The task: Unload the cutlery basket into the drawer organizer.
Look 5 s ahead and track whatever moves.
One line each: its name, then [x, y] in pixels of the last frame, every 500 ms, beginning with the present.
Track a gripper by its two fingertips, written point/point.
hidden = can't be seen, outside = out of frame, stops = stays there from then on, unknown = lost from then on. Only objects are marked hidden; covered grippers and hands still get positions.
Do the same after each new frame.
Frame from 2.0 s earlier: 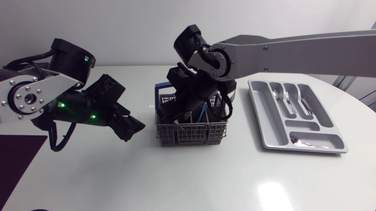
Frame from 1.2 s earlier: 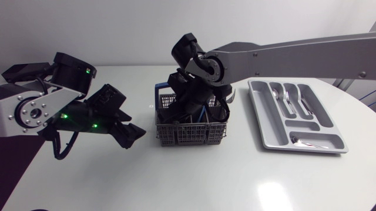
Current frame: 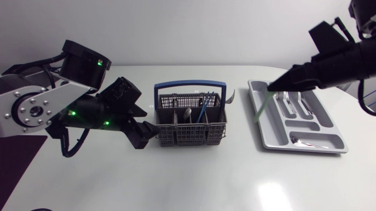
light green spoon: [266, 103] [317, 120] [334, 133] [322, 139] [313, 142] stops
robot's left gripper: [147, 114]/[162, 132] [153, 111]/[168, 128] [152, 112]/[168, 127] [153, 113]/[169, 129] [152, 112]/[169, 128] [150, 111]/[167, 127] [153, 111]/[170, 127] [152, 108]/[169, 123] stops
robot's right gripper: [268, 91]/[268, 91] [325, 116]/[326, 115] [328, 127]/[329, 127] [311, 134]/[324, 131] [305, 123]/[329, 117] [248, 106]/[272, 102] [195, 109]/[217, 107] [182, 116]/[200, 114] [179, 114]/[192, 113] [177, 114]/[190, 113] [175, 113]/[186, 112]

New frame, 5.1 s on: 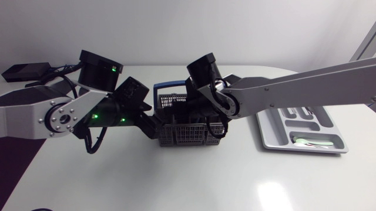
small metal spoon: hidden hidden hidden hidden [286, 106] [318, 120] [333, 136] [327, 141] [317, 144] stops
robot's left gripper: [152, 107]/[169, 122] [152, 109]/[169, 124] [152, 110]/[169, 124] [153, 110]/[169, 125] [158, 113]/[175, 130] [171, 107]/[188, 125] [186, 107]/[203, 127] [190, 107]/[207, 125] [191, 101]/[209, 118] [196, 98]/[214, 113] [199, 93]/[216, 104]
robot's right gripper: [174, 112]/[184, 111] [176, 110]/[179, 110] [180, 111]/[180, 111] [187, 87]/[187, 87] [262, 71]/[262, 71] [316, 107]/[317, 107] [329, 123]/[329, 123] [317, 131]/[317, 131] [308, 137]/[327, 133] [308, 131]/[335, 127] [305, 134]/[332, 131]

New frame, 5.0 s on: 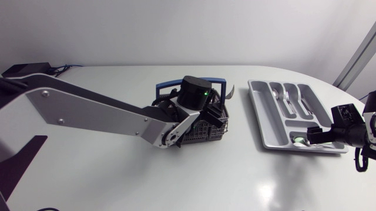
blue chopstick: hidden hidden hidden hidden hidden [199, 76] [203, 81] [209, 89] [214, 92] [214, 89] [249, 93]
blue chopstick: hidden hidden hidden hidden hidden [196, 91] [185, 157] [180, 187] stops
robot's left gripper: [199, 93]/[216, 104] [205, 88]/[217, 95] [214, 91]/[215, 91] [212, 95]/[212, 96] [212, 60]/[212, 60] [208, 46]/[208, 47] [206, 51]/[207, 51] [217, 61]/[217, 61] [219, 65]/[219, 65] [219, 62]/[225, 62] [192, 29]/[207, 28]
robot's right gripper: [305, 134]/[332, 131] [302, 135]/[328, 133] [301, 139]/[327, 137] [300, 142]/[325, 140] [300, 138]/[326, 134] [285, 124]/[308, 118] [243, 112]/[261, 104] [210, 115]/[228, 103] [207, 105]/[215, 100] [210, 103]/[211, 102] [238, 104]/[238, 104]

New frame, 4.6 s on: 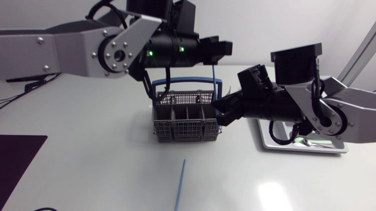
blue chopstick: [214, 88] [257, 94] [281, 101] [277, 110] [273, 115] [268, 121] [264, 125] stops
robot's left gripper: [218, 53]/[227, 52] [188, 42]/[202, 43] [174, 107]/[184, 113] [167, 154]/[176, 164] [171, 174]/[180, 184] [176, 171]/[186, 183] [172, 176]/[182, 187] [168, 184]/[178, 198] [174, 191]/[183, 204] [173, 185]/[179, 193] [175, 187]/[177, 189]
robot's right gripper: [212, 104]/[212, 104] [249, 101]/[250, 101] [278, 112]/[278, 112] [272, 116]/[273, 116] [267, 118]/[276, 118] [263, 118]/[281, 118] [264, 116]/[282, 116] [266, 118]/[285, 118] [269, 119]/[287, 119] [271, 118]/[290, 117] [272, 119]/[290, 119]

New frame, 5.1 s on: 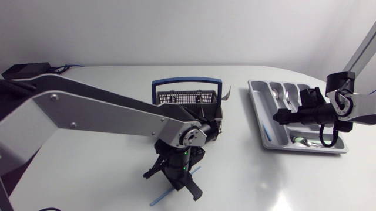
blue chopstick: [176, 186] [180, 184] [206, 150] [234, 102] [243, 88] [247, 83] [255, 84] [271, 93] [278, 107] [270, 121] [268, 124]
robot's left gripper: [175, 187]/[177, 189] [180, 185]/[180, 186] [205, 153]/[206, 154] [234, 103]/[234, 103] [247, 88]/[248, 89] [248, 86]/[249, 86] [247, 73]/[260, 74] [225, 34]/[246, 35] [187, 80]/[203, 89] [159, 99]/[172, 110] [142, 105]/[155, 115]
robot's right gripper: [272, 119]/[291, 119] [272, 122]/[291, 122] [272, 115]/[291, 114] [255, 109]/[270, 106] [236, 99]/[249, 97] [237, 98]/[240, 98] [238, 101]/[238, 101] [267, 106]/[267, 106] [276, 121]/[277, 121] [272, 126]/[274, 126] [265, 119]/[278, 118]

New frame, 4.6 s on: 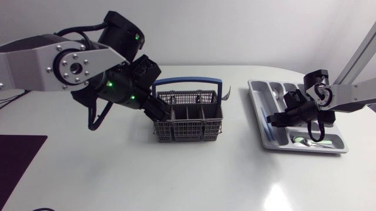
grey cutlery basket with blue handle: [187, 112] [190, 113] [193, 114] [196, 114] [197, 115] [199, 114] [200, 116] stops
metal fork: [216, 105] [218, 105] [220, 105] [223, 104] [223, 104] [222, 103] [225, 98] [236, 82] [270, 72] [271, 86] [248, 115]
robot's left gripper: [154, 100]/[167, 111] [139, 107]/[151, 117] [141, 111]/[153, 120] [155, 121]/[166, 131] [154, 117]/[166, 128] [156, 117]/[168, 129] [161, 120]/[172, 132] [164, 122]/[175, 136] [177, 110]/[188, 124] [194, 111]/[203, 129] [200, 134]/[207, 155]
robot's right gripper: [271, 126]/[276, 126] [262, 114]/[276, 112] [239, 102]/[254, 99] [227, 103]/[243, 100] [230, 94]/[245, 91] [230, 92]/[236, 91] [235, 83]/[236, 83] [246, 66]/[247, 66] [288, 51]/[289, 51] [295, 77]/[295, 77] [260, 115]/[260, 115]

